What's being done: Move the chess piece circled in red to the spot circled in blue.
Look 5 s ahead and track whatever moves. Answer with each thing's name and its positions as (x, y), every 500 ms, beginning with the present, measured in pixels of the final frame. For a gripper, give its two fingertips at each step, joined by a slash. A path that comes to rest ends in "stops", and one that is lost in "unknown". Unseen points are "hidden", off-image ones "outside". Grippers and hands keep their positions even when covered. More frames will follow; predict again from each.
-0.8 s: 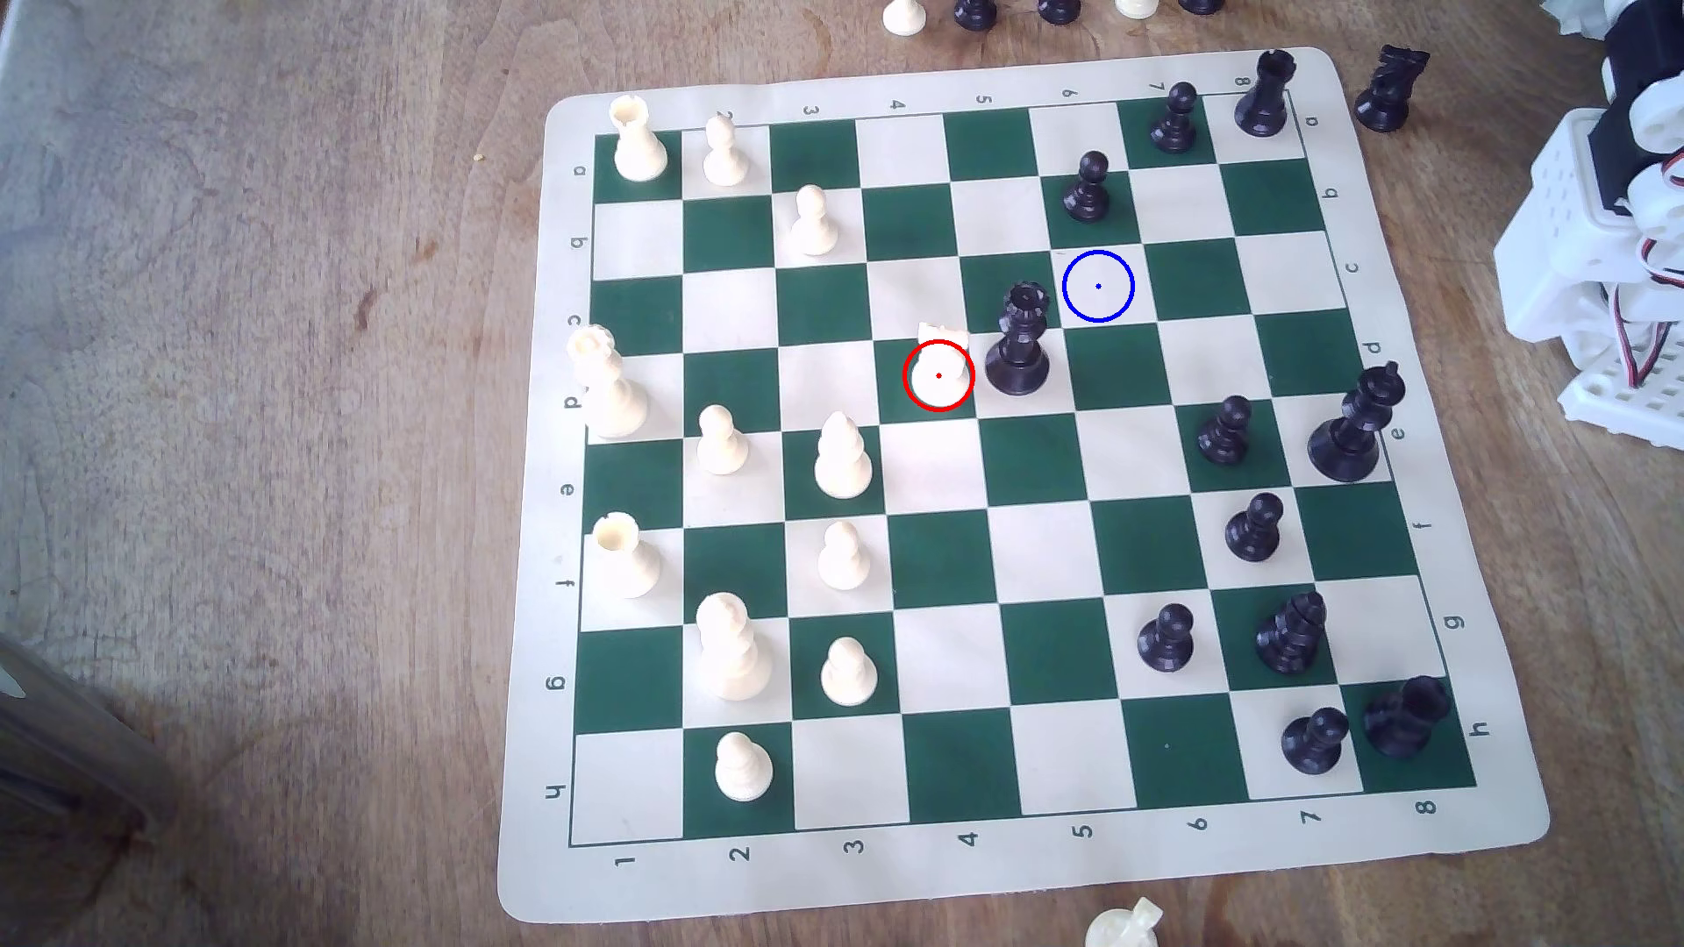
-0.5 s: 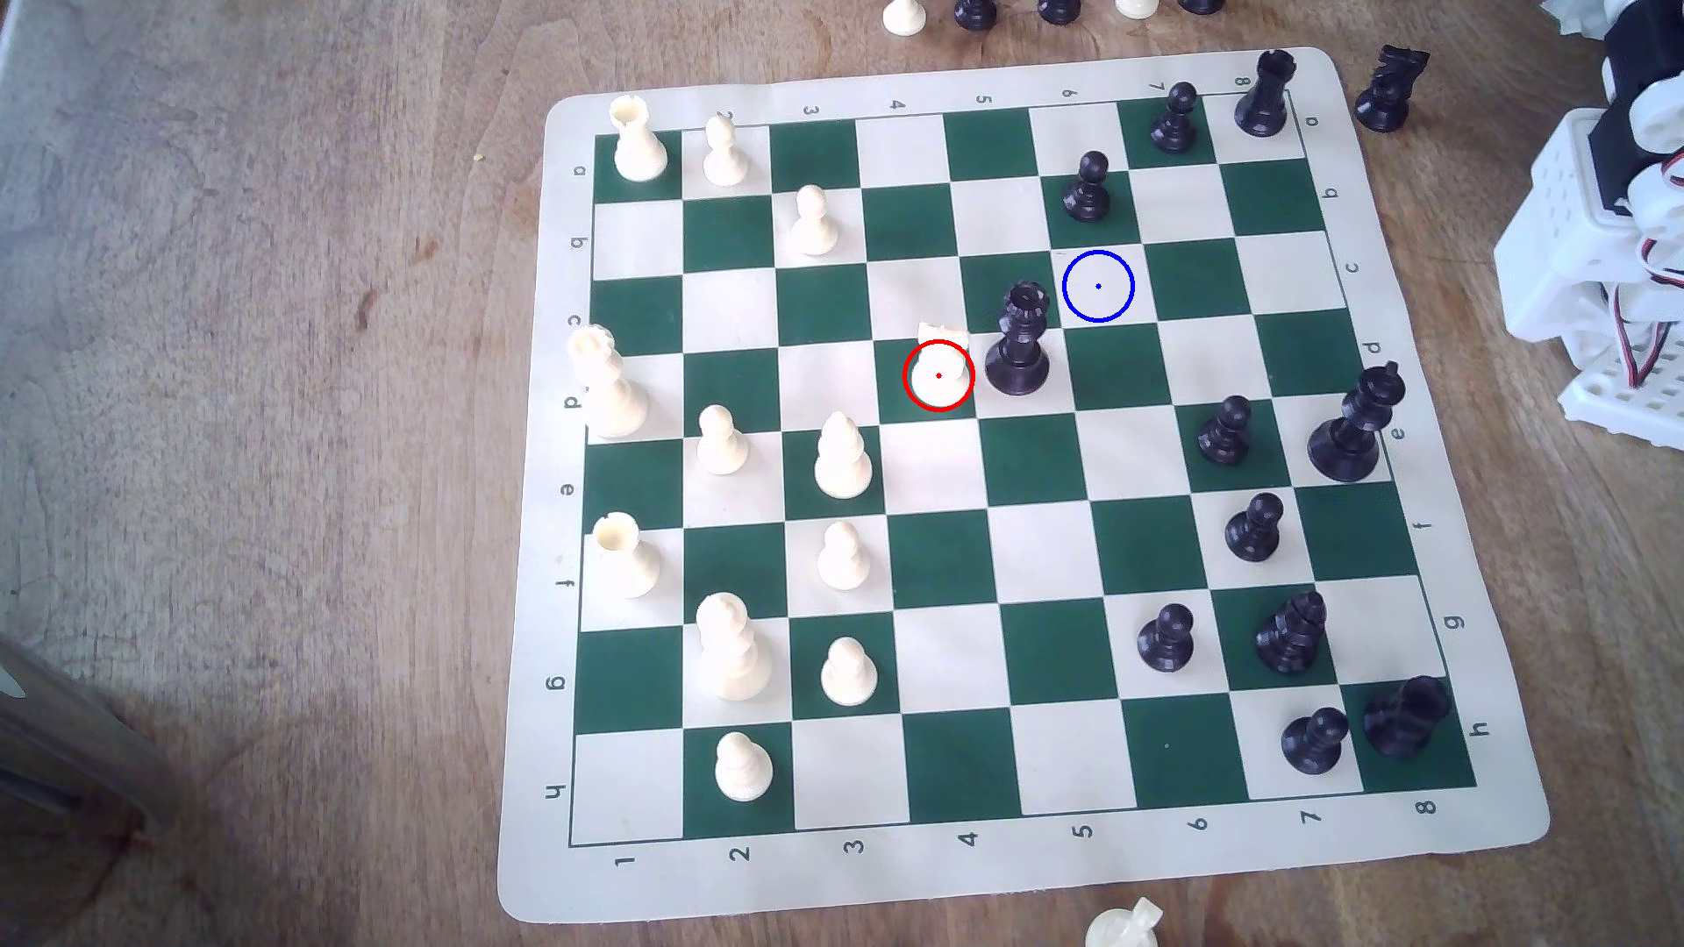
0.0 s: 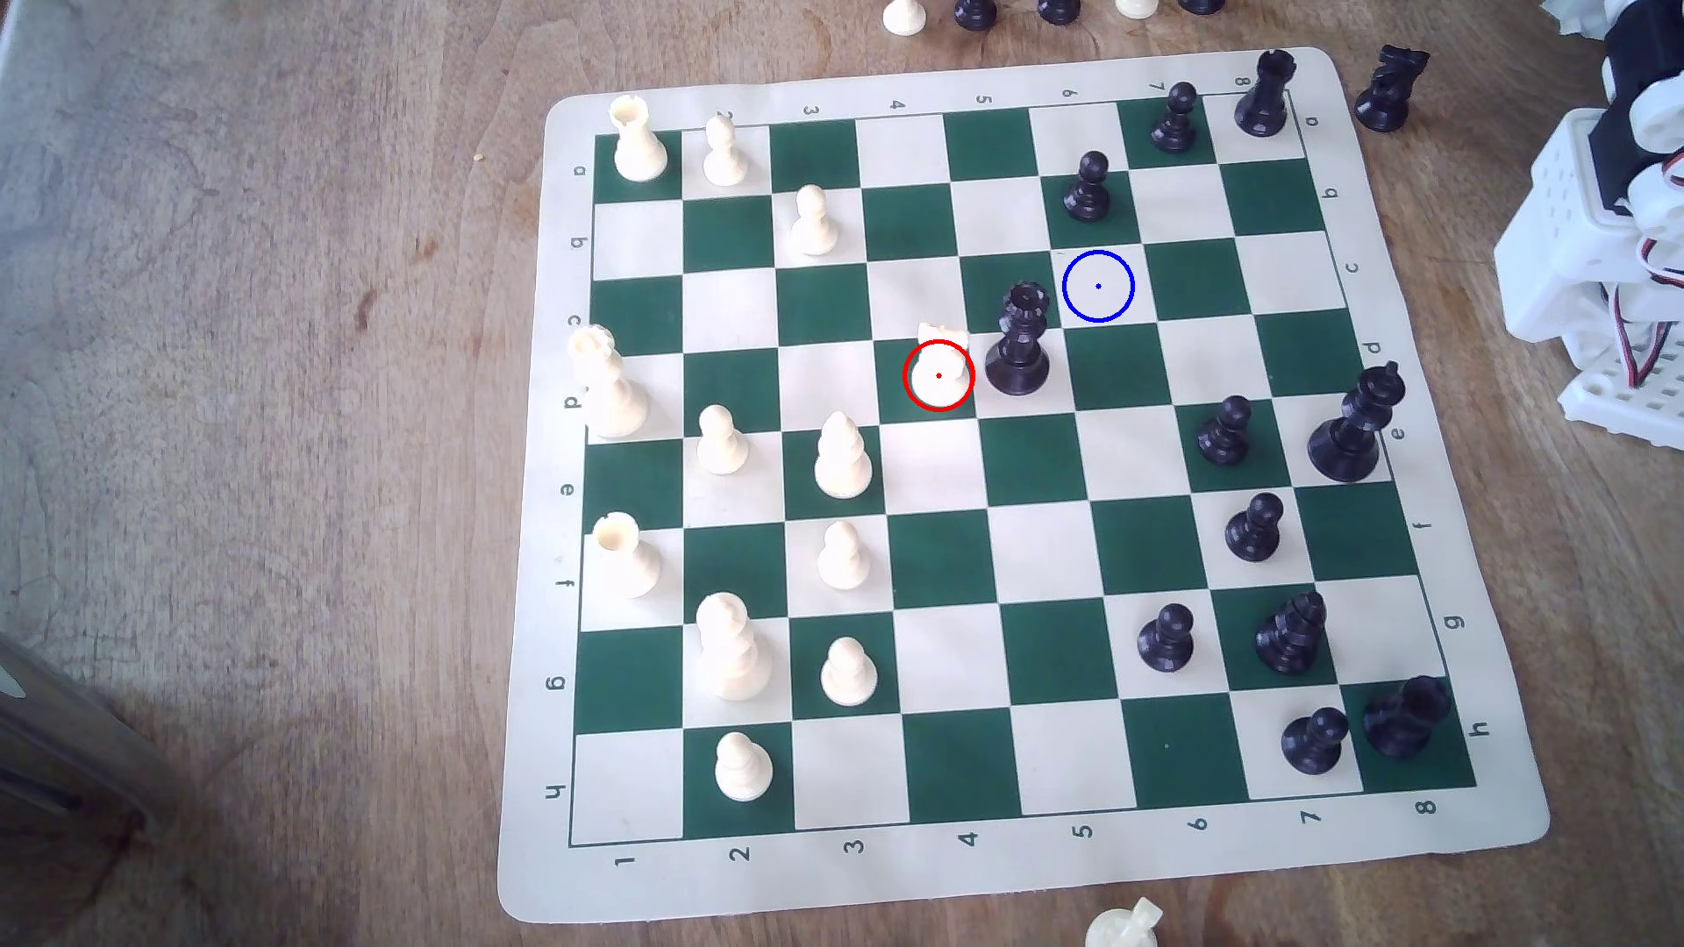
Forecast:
white chess knight: (939, 366) (939, 366) (939, 366) (939, 366) (939, 366) (939, 366) (939, 366) (941, 363) (944, 305) (946, 128) (1033, 201)
gripper: outside outside (1088, 43)/(1087, 38) (934, 223)/(934, 213) (926, 329)/(926, 305) (924, 356)/(926, 329) (940, 370)/(942, 343) (928, 390)/(929, 383) (917, 346)/(918, 339) (960, 69)/(963, 63) (1100, 190)/(1101, 183)

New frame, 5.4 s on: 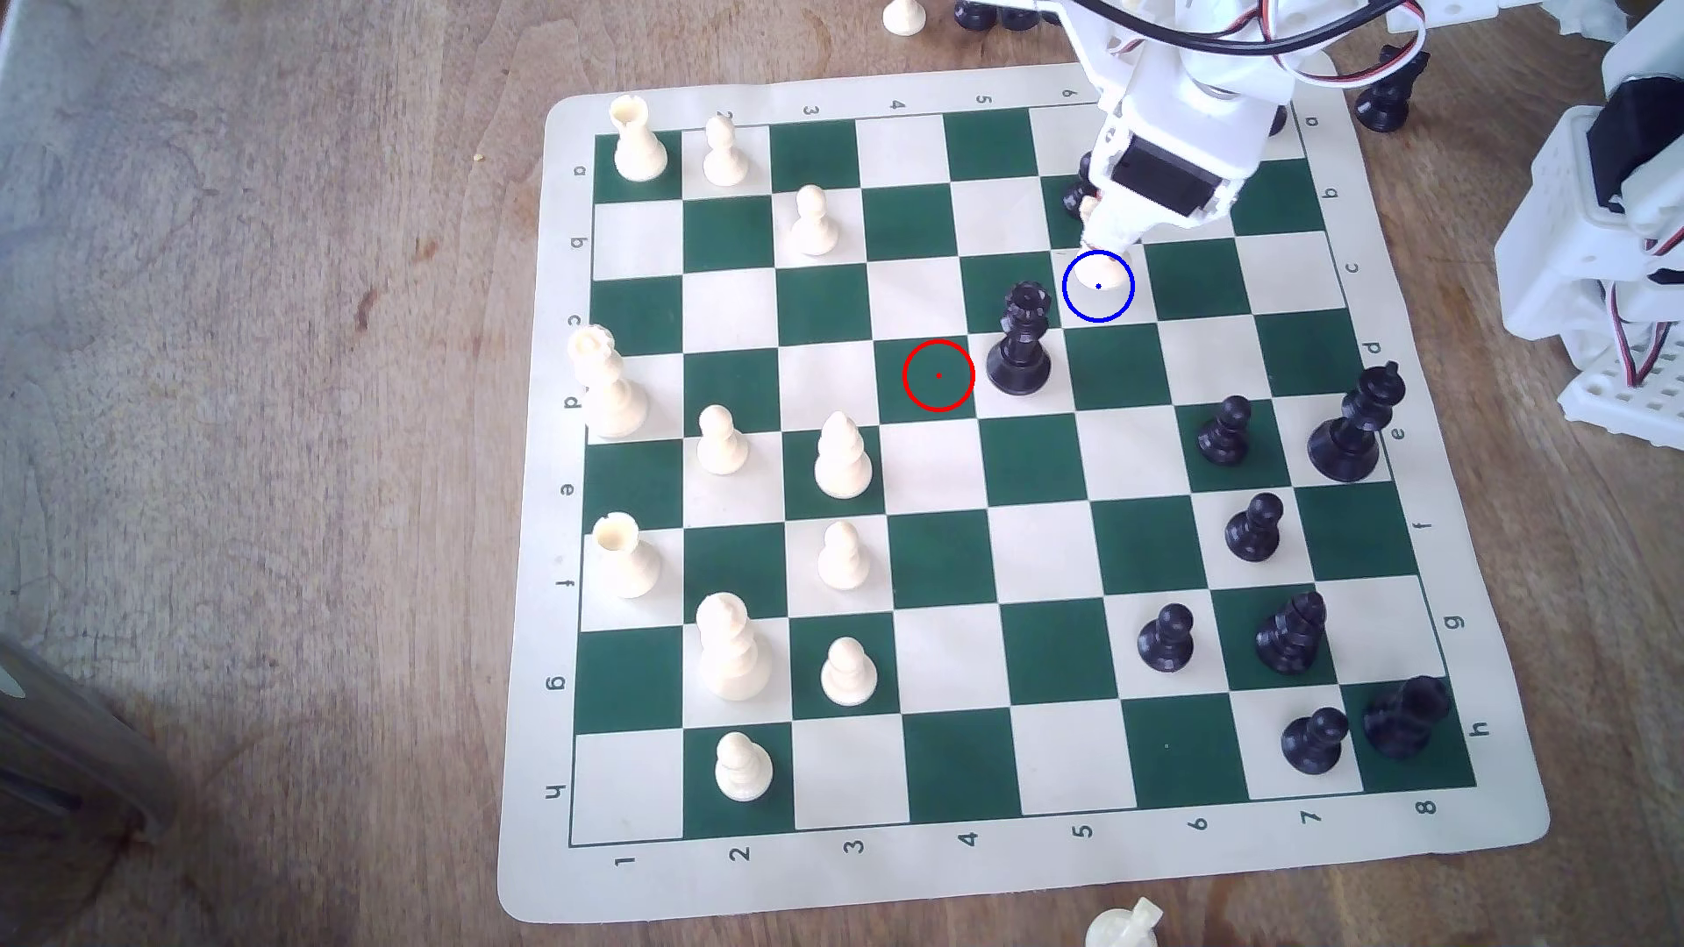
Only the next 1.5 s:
gripper: (1084, 265)/(1086, 258) (1076, 288)/(1078, 281) (1120, 308)/(1125, 268) (1164, 275)/(1169, 227)

